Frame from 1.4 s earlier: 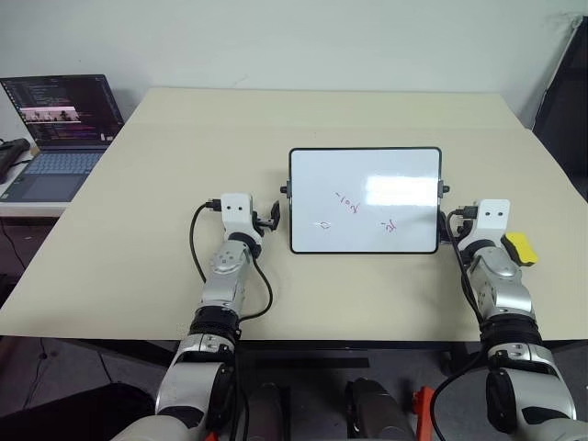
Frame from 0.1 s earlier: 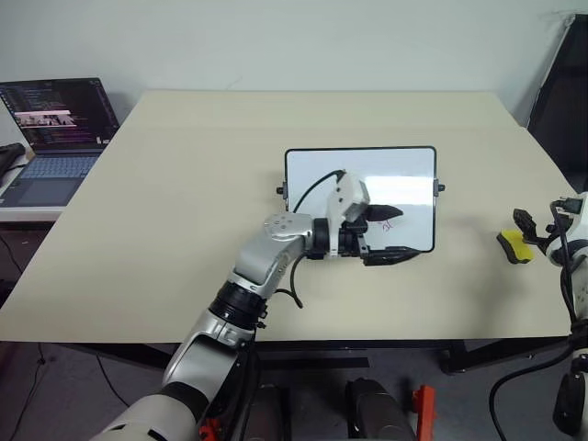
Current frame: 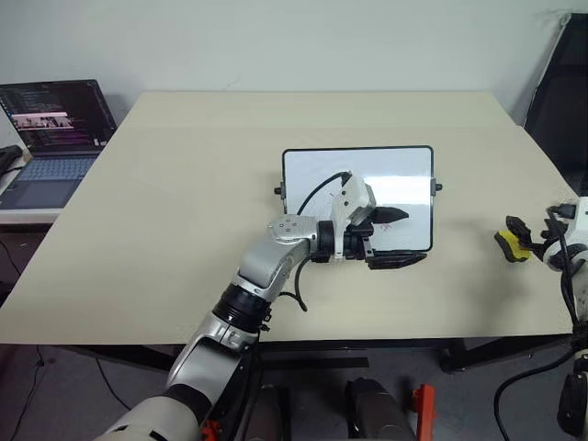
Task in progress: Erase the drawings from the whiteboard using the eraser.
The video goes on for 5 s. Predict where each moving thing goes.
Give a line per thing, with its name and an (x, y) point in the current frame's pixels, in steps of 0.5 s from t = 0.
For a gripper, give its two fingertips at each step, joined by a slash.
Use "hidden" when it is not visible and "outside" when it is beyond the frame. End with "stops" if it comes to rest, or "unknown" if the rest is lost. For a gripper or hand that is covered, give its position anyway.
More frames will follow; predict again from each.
yellow and black eraser: (512, 245) (512, 245) (512, 245) (511, 246) (508, 247) (507, 247) (508, 177) (352, 182) (322, 212) (326, 220) (328, 221)
left gripper: (409, 215)/(427, 255) (405, 219)/(423, 259) (400, 223)/(418, 263) (399, 226)/(416, 265) (399, 228)/(415, 267) (397, 229)/(414, 269) (356, 211)/(372, 249) (285, 213)/(303, 249) (276, 220)/(297, 256) (279, 219)/(299, 255) (280, 216)/(300, 251)
right gripper: (507, 217)/(554, 209) (502, 225)/(541, 223) (496, 233)/(529, 237) (494, 236)/(522, 242) (491, 241)/(518, 242) (491, 238)/(515, 241) (486, 170)/(514, 168) (337, 187)/(353, 171) (310, 219)/(320, 203) (316, 226)/(323, 211) (319, 227)/(326, 212)

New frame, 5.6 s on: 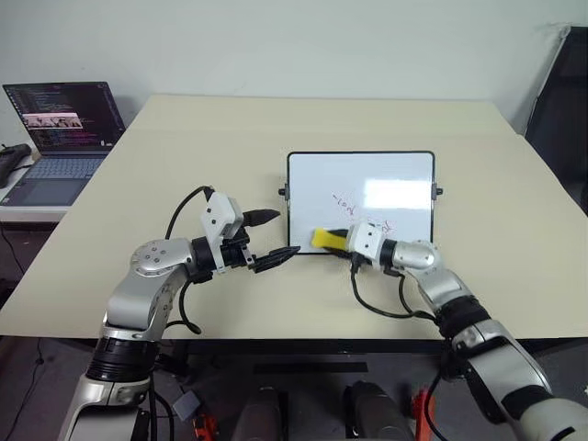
yellow and black eraser: (329, 241) (422, 164) (444, 181) (451, 184) (457, 185) (410, 189) (365, 217) (365, 186) (350, 234) (369, 176) (399, 200)
left gripper: (280, 213)/(300, 248) (270, 187)/(291, 223) (271, 181)/(293, 217) (273, 176)/(294, 213) (274, 172)/(296, 209) (274, 177)/(296, 212) (276, 184)/(298, 219) (278, 187)/(300, 222) stops
right gripper: (322, 247)/(327, 231) (401, 172)/(421, 152) (420, 188)/(444, 170) (428, 190)/(451, 173) (434, 191)/(457, 174) (390, 196)/(410, 179) (350, 223)/(363, 207) (356, 190)/(367, 176) (341, 241)/(349, 225) (359, 180)/(373, 167) (386, 206)/(400, 191)

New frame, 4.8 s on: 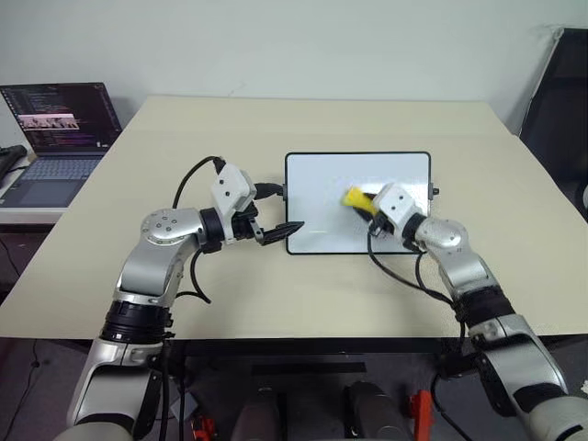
yellow and black eraser: (360, 201) (457, 198) (457, 197) (458, 197) (445, 199) (410, 220) (393, 227) (387, 228) (450, 209) (519, 219) (525, 247)
left gripper: (284, 187)/(305, 222) (281, 184)/(300, 220) (281, 186)/(300, 223) (282, 188)/(300, 225) (288, 193)/(305, 231) (297, 200)/(314, 237) (298, 200)/(315, 236) (298, 198)/(314, 234) (330, 200)/(346, 239) (376, 207)/(392, 249) (344, 182)/(368, 217)
right gripper: (353, 207)/(363, 193) (435, 205)/(457, 187) (436, 204)/(458, 187) (437, 203)/(459, 187) (427, 201)/(449, 190) (396, 220)/(414, 211) (381, 231)/(397, 219) (373, 231)/(390, 220) (434, 209)/(455, 200) (503, 214)/(528, 211) (508, 207)/(543, 207)

